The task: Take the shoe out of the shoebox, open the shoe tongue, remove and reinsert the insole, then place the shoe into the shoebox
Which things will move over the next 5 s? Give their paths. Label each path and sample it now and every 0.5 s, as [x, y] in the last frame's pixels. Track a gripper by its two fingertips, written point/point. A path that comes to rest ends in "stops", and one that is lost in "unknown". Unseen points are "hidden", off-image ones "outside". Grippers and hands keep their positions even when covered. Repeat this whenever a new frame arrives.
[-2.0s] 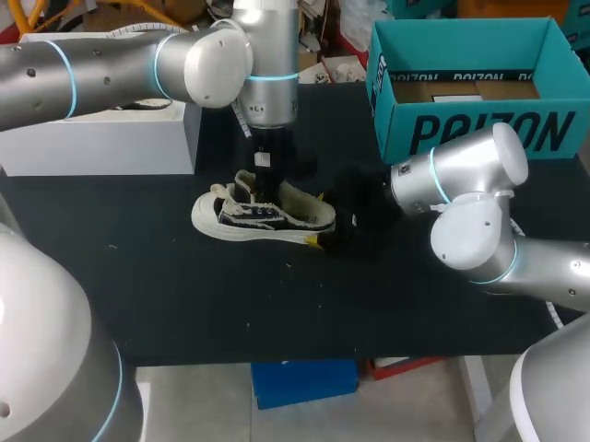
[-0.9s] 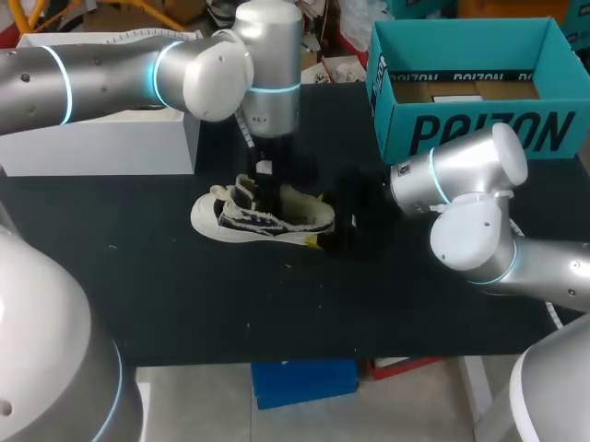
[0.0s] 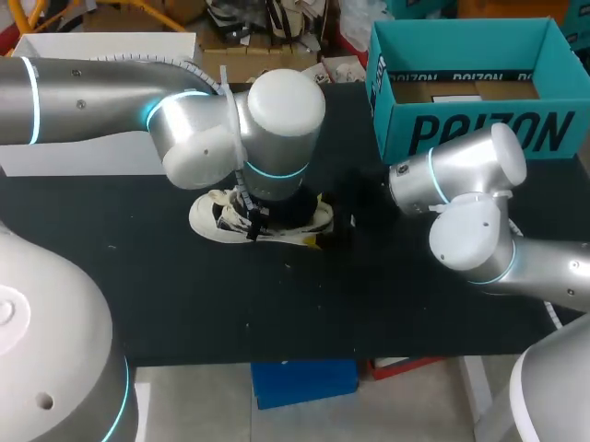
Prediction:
robot's left gripper: [262, 227]/[259, 236] [261, 221]/[257, 231] [259, 227]/[259, 227] [262, 229]/[262, 229] [265, 226]/[265, 226] [266, 222]/[266, 222] [266, 218]/[266, 218] [264, 213]/[264, 213] [262, 207]/[262, 207] [263, 201]/[263, 201] [271, 186]/[271, 186]

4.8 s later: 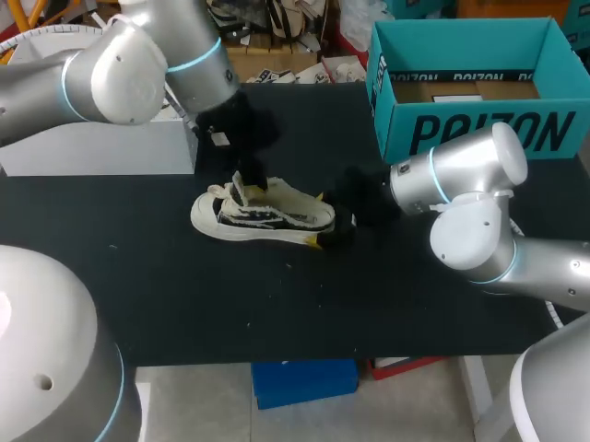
robot's left gripper: [264, 192]/[264, 192] [277, 185]/[277, 185] [276, 188]/[276, 188] [277, 190]/[277, 190] [271, 209]/[271, 209] [271, 223]/[271, 223] [272, 230]/[272, 231] [274, 226]/[269, 234] [271, 225]/[268, 235] [270, 220]/[266, 233] [272, 210]/[269, 225]

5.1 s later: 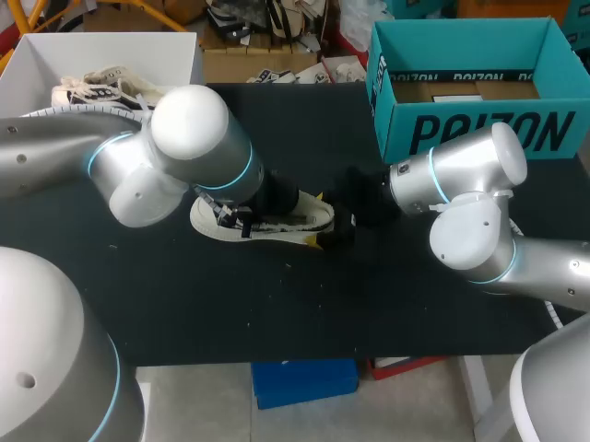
robot's left gripper: [272, 208]/[269, 224] [274, 221]/[274, 222] [276, 217]/[276, 217] [273, 210]/[273, 210] [273, 201]/[273, 201] [271, 196]/[271, 196] [280, 184]/[280, 184] [274, 195]/[274, 195] [274, 196]/[274, 196] [276, 197]/[276, 197] [272, 216]/[272, 216]

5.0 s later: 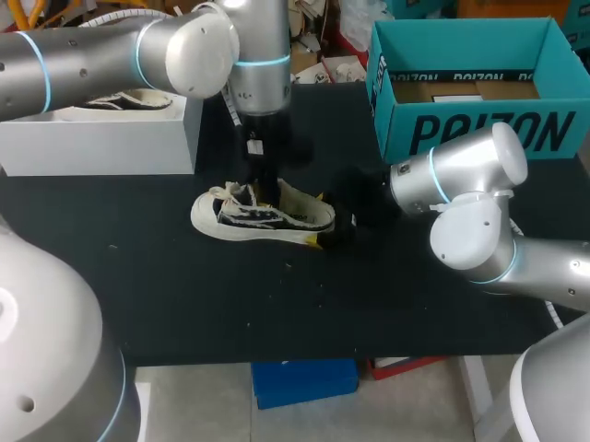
robot's left gripper: [272, 216]/[272, 216] [268, 230]/[268, 230] [270, 235]/[270, 235] [272, 232]/[267, 239] [268, 227]/[264, 239] [263, 224]/[260, 236] [264, 219]/[261, 234] [267, 212]/[265, 227] [269, 221]/[269, 221] [270, 225]/[270, 225] [272, 230]/[272, 230]

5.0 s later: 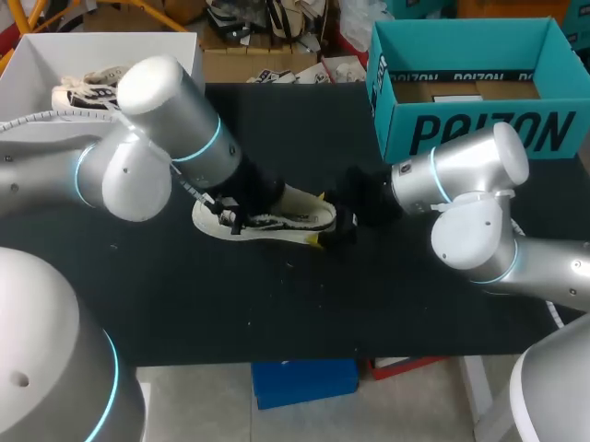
robot's left gripper: [272, 230]/[272, 230] [274, 225]/[274, 225] [274, 220]/[274, 220] [271, 219]/[271, 219] [267, 221]/[267, 221] [266, 219]/[266, 219] [266, 213]/[266, 213] [267, 203]/[267, 203] [280, 187]/[280, 187] [276, 194]/[276, 194] [276, 196]/[276, 196]

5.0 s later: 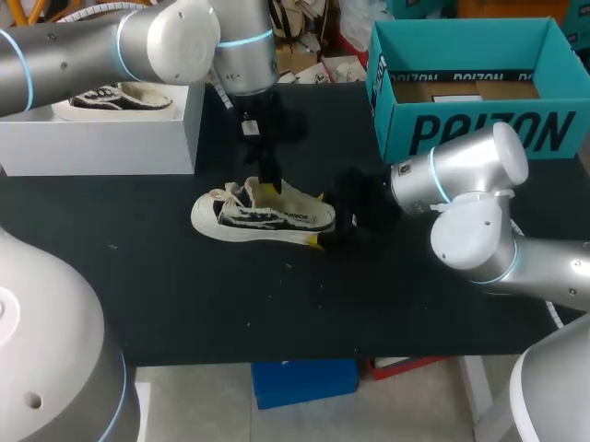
robot's left gripper: [276, 196]/[276, 196] [268, 215]/[268, 215] [272, 227]/[272, 227] [279, 232]/[279, 232] [284, 234]/[284, 234] [285, 230]/[282, 238] [282, 230]/[280, 241] [281, 229]/[280, 238] [280, 228]/[279, 235] [279, 219]/[279, 227] [281, 228]/[281, 229]

